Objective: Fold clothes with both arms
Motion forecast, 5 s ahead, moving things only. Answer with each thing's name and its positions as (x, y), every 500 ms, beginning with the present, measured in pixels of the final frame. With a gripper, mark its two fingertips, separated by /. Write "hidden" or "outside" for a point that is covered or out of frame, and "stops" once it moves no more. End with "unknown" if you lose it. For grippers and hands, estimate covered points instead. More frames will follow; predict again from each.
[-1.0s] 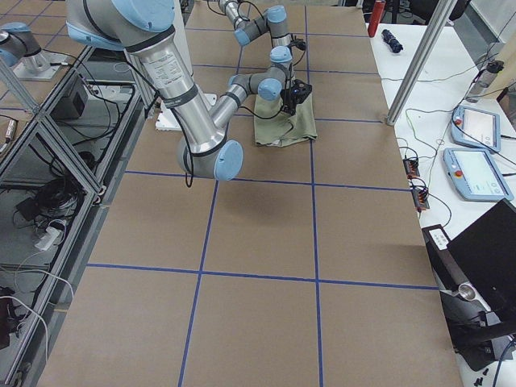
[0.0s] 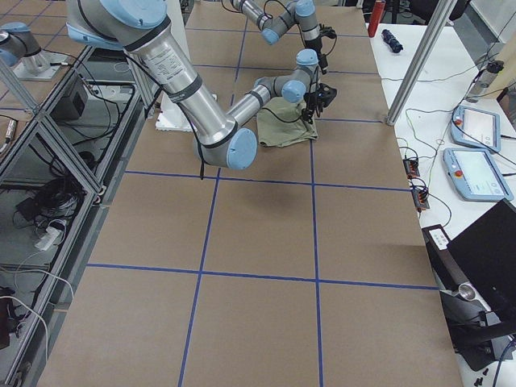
robot's left gripper: (316, 70)/(323, 75) (315, 54)/(319, 60) (314, 22)/(314, 30) outside outside outside outside outside/(286, 1) stops
robot's right gripper: (320, 113)/(311, 124) (329, 119)/(320, 133) (330, 155)/(327, 173) (320, 207)/(325, 231) (296, 243)/(303, 272) (290, 249)/(296, 279) (292, 248)/(293, 278) (294, 247)/(294, 276) (287, 255)/(287, 284) stops

